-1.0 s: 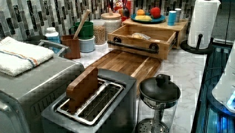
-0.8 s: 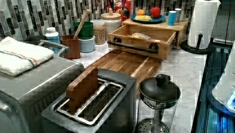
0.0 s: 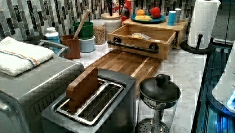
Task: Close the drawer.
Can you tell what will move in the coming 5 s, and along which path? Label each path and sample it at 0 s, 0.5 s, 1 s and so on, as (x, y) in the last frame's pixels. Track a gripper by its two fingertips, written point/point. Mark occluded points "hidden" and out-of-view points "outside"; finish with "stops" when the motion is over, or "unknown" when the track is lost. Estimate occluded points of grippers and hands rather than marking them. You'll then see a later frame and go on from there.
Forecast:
wooden drawer with black handle: (142, 40) (142, 40) (142, 40) (142, 40) (142, 40) (142, 40) (143, 40) (146, 38) (148, 36) (151, 34) (154, 32)
black robot gripper: (111, 16)/(120, 15) (112, 29)/(127, 26) (114, 41)/(125, 36) (113, 49)/(117, 47) (124, 61)/(125, 59) (131, 63)/(132, 62) (132, 57)/(133, 56) (136, 53)/(137, 52) (137, 52)/(138, 51) (140, 49)/(141, 47) (142, 45)/(144, 44)

